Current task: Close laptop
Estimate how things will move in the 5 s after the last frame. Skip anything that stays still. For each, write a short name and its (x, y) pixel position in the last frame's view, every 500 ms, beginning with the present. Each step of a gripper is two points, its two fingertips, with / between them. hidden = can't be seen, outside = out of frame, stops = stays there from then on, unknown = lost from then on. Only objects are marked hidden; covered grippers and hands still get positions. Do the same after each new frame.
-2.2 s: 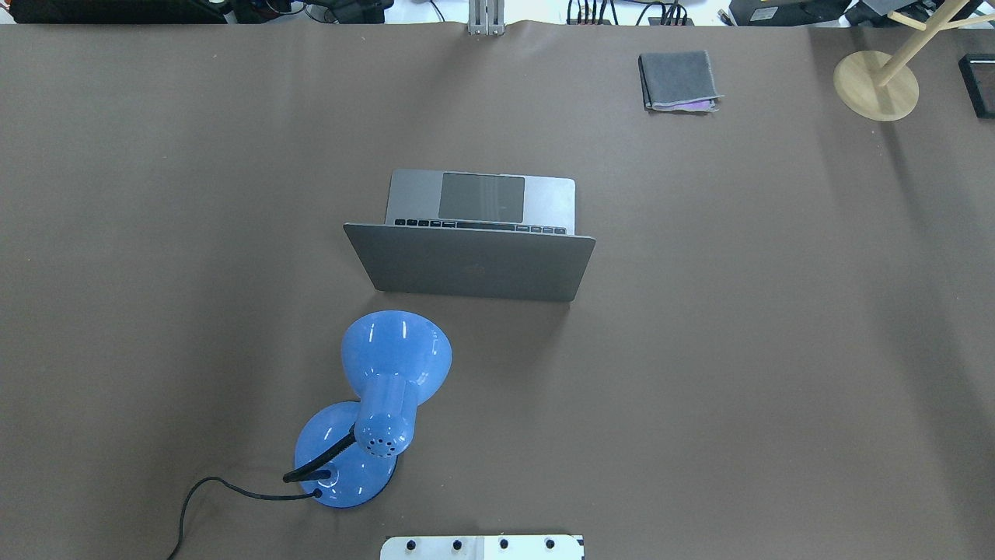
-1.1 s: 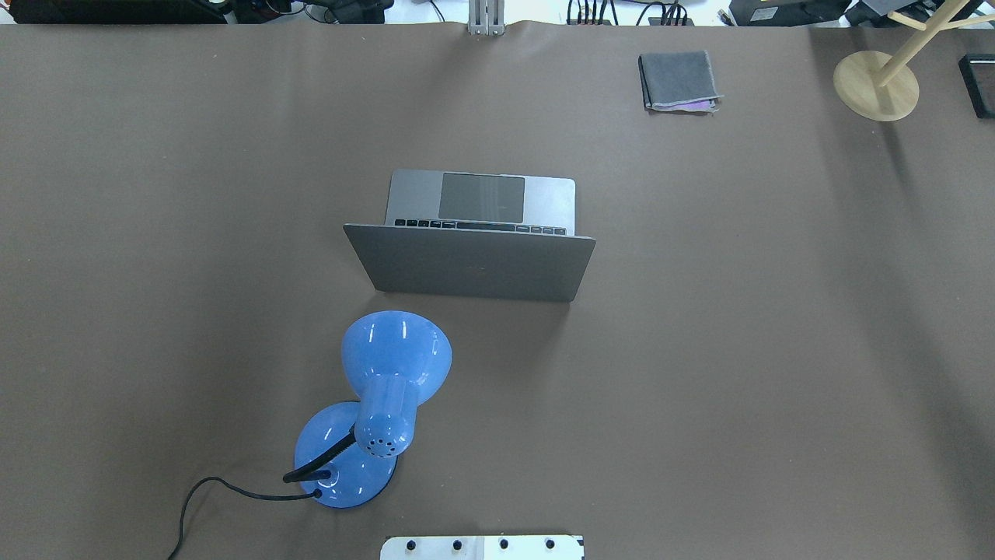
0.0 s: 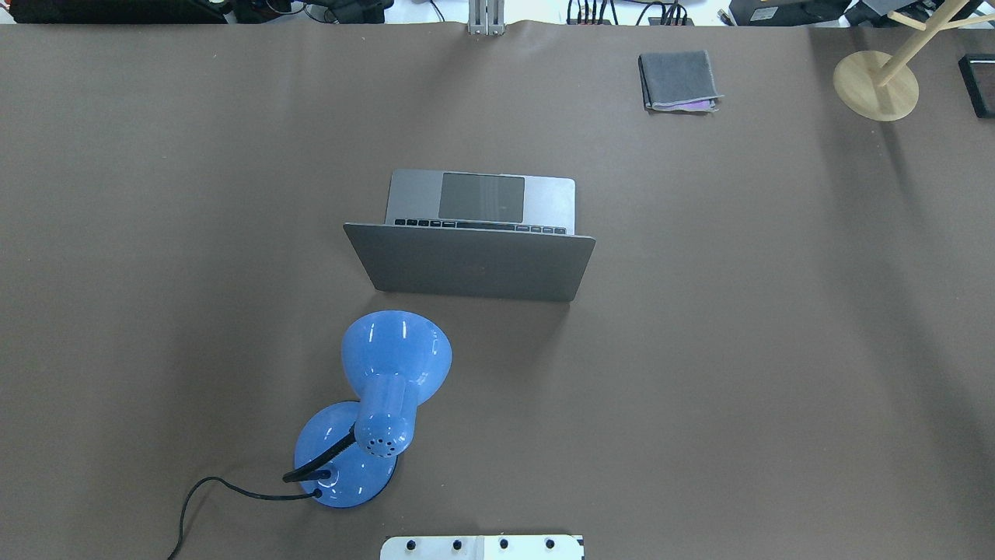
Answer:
robot's left gripper: outside outside (72, 196)/(93, 208) (182, 268)/(182, 268) (283, 278)/(283, 278) (369, 266)/(369, 266) (381, 260)/(381, 260) (384, 253)/(384, 253) (384, 240)/(384, 240) (388, 226)/(388, 226) (400, 198)/(400, 198)
robot's right gripper: outside (932, 221)/(985, 220) (834, 255)/(863, 263) (771, 298)/(771, 298) (664, 304)/(664, 304) (601, 285)/(601, 285) (579, 274)/(579, 274) (569, 264)/(569, 264) (569, 248)/(569, 248) (570, 222)/(570, 222) (570, 207)/(570, 207)

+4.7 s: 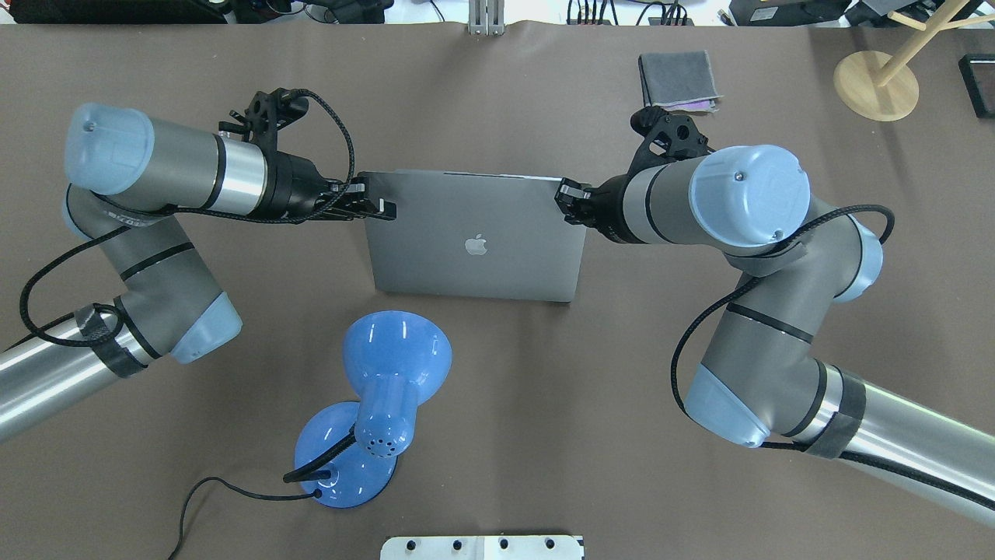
robot's left gripper: (394, 213)/(394, 213) (404, 185)/(404, 185) (402, 163)/(402, 163) (400, 164)/(400, 164) (399, 156)/(399, 156) (303, 151)/(326, 153) (93, 102)/(158, 130) outside outside outside outside
robot's right gripper: (570, 214)/(570, 214) (573, 205)/(573, 205) (576, 202)/(576, 202) (574, 209)/(574, 209) (581, 191)/(581, 191) (640, 182)/(652, 186) (771, 191)/(835, 192) outside outside outside outside

